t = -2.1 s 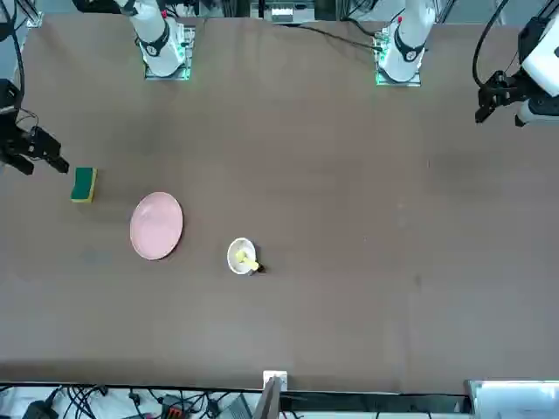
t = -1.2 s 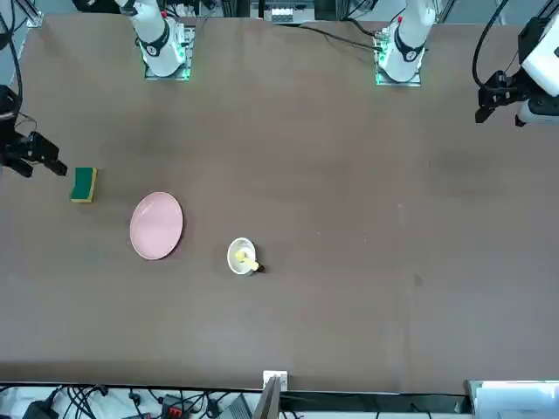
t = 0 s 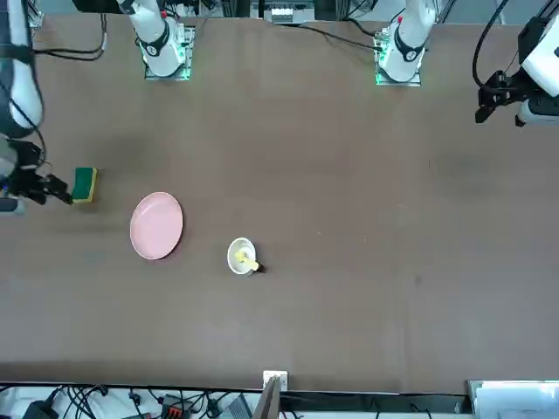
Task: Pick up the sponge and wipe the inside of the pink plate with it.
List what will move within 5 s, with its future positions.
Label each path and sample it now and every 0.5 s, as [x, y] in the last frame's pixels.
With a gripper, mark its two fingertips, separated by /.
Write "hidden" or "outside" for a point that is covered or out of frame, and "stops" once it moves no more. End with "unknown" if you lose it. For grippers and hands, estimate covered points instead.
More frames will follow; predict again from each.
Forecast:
green and yellow sponge: [84, 185] [84, 185] [84, 185] [84, 185] [84, 185] [84, 185] [85, 185] [82, 190] [88, 202] [100, 213] [118, 214]
left gripper: [71, 202]/[44, 203] [86, 201]/[63, 199] [89, 192]/[68, 190] [99, 191]/[78, 190] [95, 188]/[73, 188] [95, 186]/[73, 186] [96, 185]/[77, 184] [90, 190]/[77, 189] [96, 202]/[84, 200] [108, 212]/[96, 211] [125, 214]/[114, 212]

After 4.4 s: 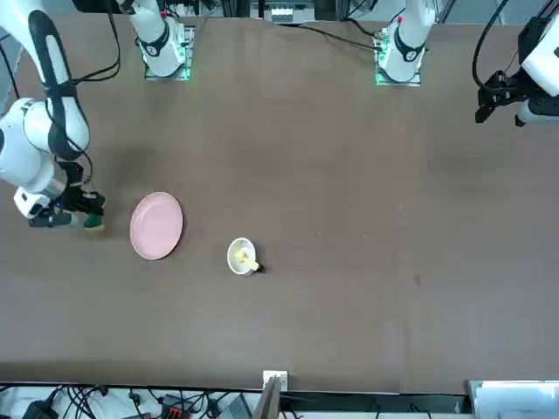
green and yellow sponge: [95, 213] [113, 214] [131, 215] [149, 216] [147, 217] [145, 223] [156, 232] [162, 229] [166, 221] [166, 216] [156, 219]
left gripper: [103, 212]/[92, 210] [121, 214]/[110, 212] [139, 215]/[128, 213] [156, 216]/[146, 215] [154, 218]/[144, 216] [153, 223]/[143, 221] [164, 232]/[154, 230] [169, 230]/[159, 227] [173, 223]/[163, 220] [173, 218]/[163, 215] [163, 220]/[153, 218]

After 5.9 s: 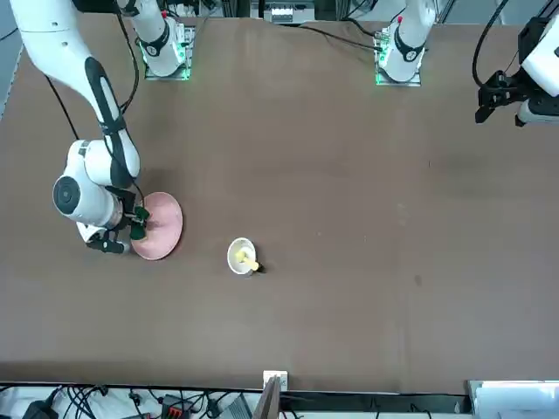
green and yellow sponge: [139, 224] [147, 229] [155, 234] [162, 237] [165, 233] [167, 223] [162, 213] [143, 216] [144, 226] [142, 235] [112, 213]
left gripper: [145, 224]/[135, 222] [154, 229]/[144, 226] [162, 234]/[152, 231] [169, 237]/[159, 234] [172, 234]/[162, 230] [173, 223]/[163, 220] [167, 214]/[157, 210] [150, 216]/[140, 213] [151, 226]/[141, 223] [150, 234]/[139, 232] [121, 213]/[108, 211]

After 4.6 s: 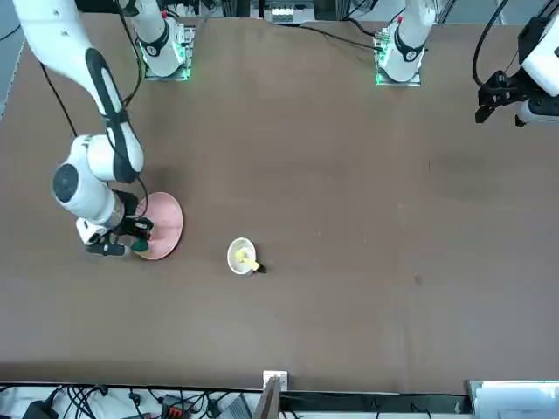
green and yellow sponge: [141, 237] [102, 205] [72, 179] [86, 175] [87, 164] stops
left gripper: [149, 236]/[138, 233] [111, 205]/[98, 203] [81, 180]/[67, 178] [94, 175]/[82, 173] [95, 163]/[84, 161] [100, 162]/[84, 162] [93, 168]/[69, 171] [82, 180]/[56, 182] [77, 188]/[48, 190] [88, 187]/[58, 187] [99, 186]/[68, 185]

